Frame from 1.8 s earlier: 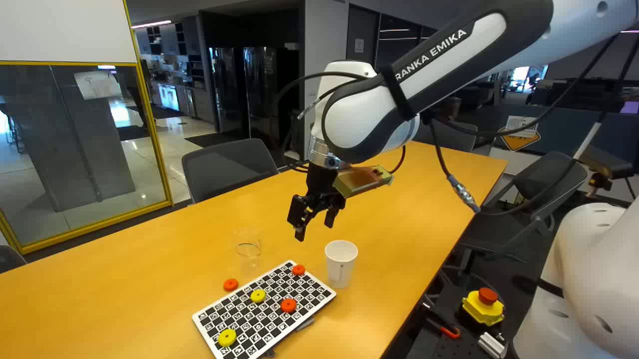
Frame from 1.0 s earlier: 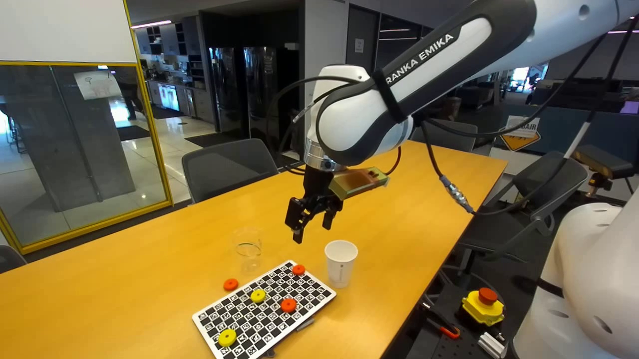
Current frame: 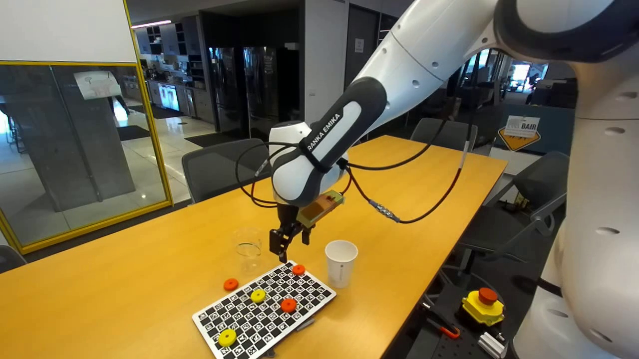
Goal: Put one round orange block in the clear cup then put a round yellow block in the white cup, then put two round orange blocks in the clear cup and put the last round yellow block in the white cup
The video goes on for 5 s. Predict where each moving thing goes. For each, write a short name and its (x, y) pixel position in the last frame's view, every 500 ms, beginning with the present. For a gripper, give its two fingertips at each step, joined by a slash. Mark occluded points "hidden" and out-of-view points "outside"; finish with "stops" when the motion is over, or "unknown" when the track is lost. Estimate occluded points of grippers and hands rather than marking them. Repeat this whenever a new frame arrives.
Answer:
round orange block: (299, 270) (299, 270) (299, 270) (298, 270) (296, 268) (291, 261) (272, 239) (255, 226) (249, 229) (249, 240) (251, 254)
gripper: (305, 243)/(285, 260) (306, 257)/(287, 274) (307, 262)/(288, 279) (306, 263)/(289, 277) (301, 268)/(293, 275) (297, 261)/(288, 268) (276, 234)/(267, 240) (258, 221)/(248, 227) (254, 225)/(244, 231) (259, 223)/(240, 234) (257, 226)/(233, 240)

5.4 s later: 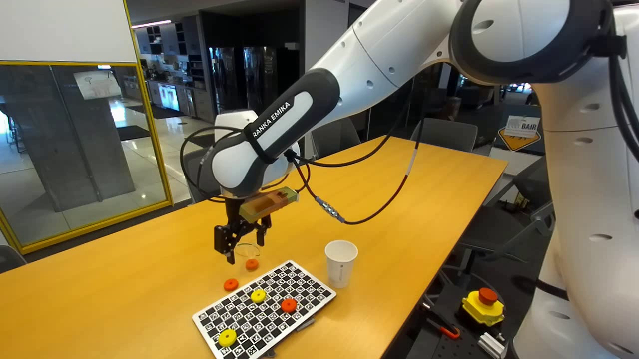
round yellow block: (258, 296) (258, 296) (258, 296) (258, 296) (258, 296) (258, 295) (262, 286) (274, 268) (298, 252) (322, 249) (332, 249)
gripper: (260, 245)/(234, 262) (269, 273)/(239, 289) (276, 282)/(245, 295) (277, 289)/(246, 302) (274, 289)/(243, 302) (270, 291)/(250, 298) (268, 289)/(253, 294) (279, 262)/(265, 266) (307, 250)/(292, 251) (330, 248)/(316, 248) (341, 248)/(327, 248)

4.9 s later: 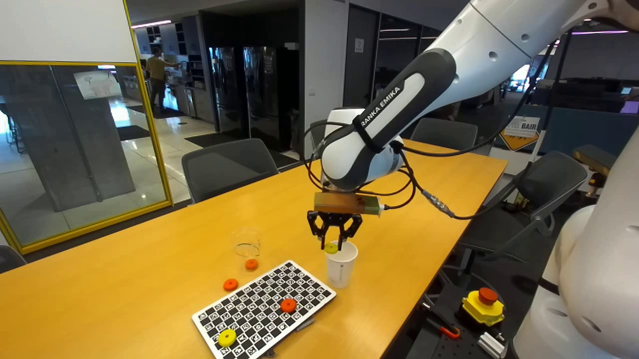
gripper: (339, 248)/(324, 247) (345, 249)/(330, 248) (351, 248)/(325, 245) (342, 245)/(309, 243) (313, 264)/(277, 269) (304, 285)/(269, 295) (302, 295)/(268, 306) (303, 298)/(270, 308) (305, 296)/(272, 304) (299, 299)/(278, 305) (296, 307)/(281, 311)

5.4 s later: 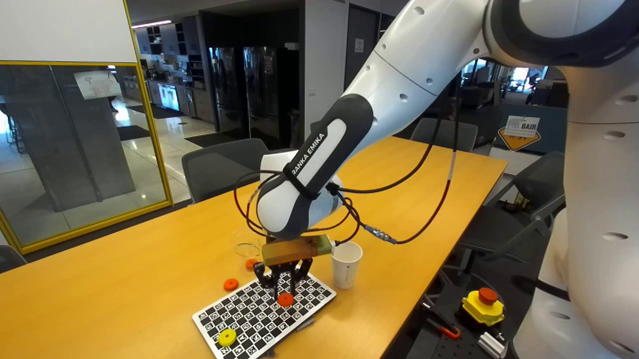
round orange block: (286, 299) (274, 255) (257, 234) (250, 230) (248, 228) (248, 234) (248, 258) stops
gripper: (292, 295)/(277, 299) (282, 250)/(268, 252) (265, 232)/(251, 233) (257, 228)/(244, 228) (255, 226)/(242, 227) (256, 228)/(244, 229) (262, 226)/(238, 228) (257, 222)/(225, 226) (249, 247)/(211, 255) (247, 271)/(210, 282) (255, 271)/(222, 282)

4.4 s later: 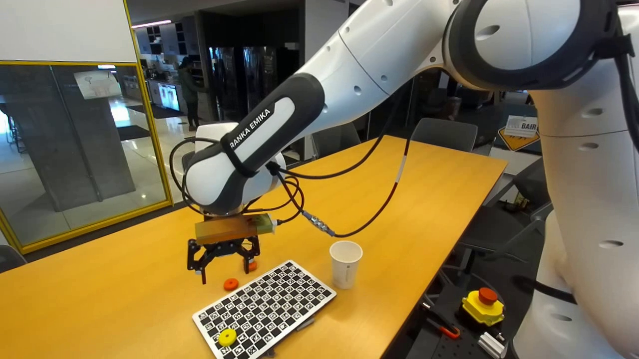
round orange block: (231, 284) (231, 284) (231, 284) (231, 284) (231, 284) (231, 284) (231, 284) (228, 285) (217, 265) (229, 243) (241, 231)
gripper: (246, 271)/(207, 281) (255, 270)/(222, 282) (247, 275)/(215, 285) (245, 276)/(213, 287) (245, 277)/(213, 287) (245, 277)/(213, 288) (239, 280)/(222, 286) (236, 281)/(221, 286) (224, 263)/(208, 268) (236, 233)/(221, 235) (251, 224)/(237, 226)

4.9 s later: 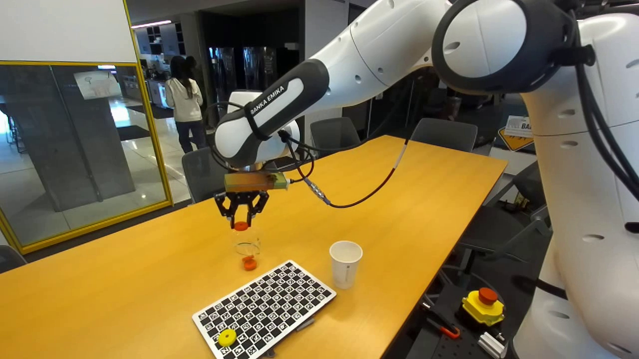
round orange block: (241, 226) (243, 243) (246, 259) (246, 260) (246, 260) hidden hidden hidden hidden hidden hidden
gripper: (249, 225)/(234, 227) (253, 228)/(239, 230) (256, 229)/(236, 232) (258, 231)/(226, 236) (259, 260)/(223, 271) (260, 292)/(223, 307) (259, 312)/(222, 331) (252, 325)/(214, 346) (252, 320)/(215, 343) stops

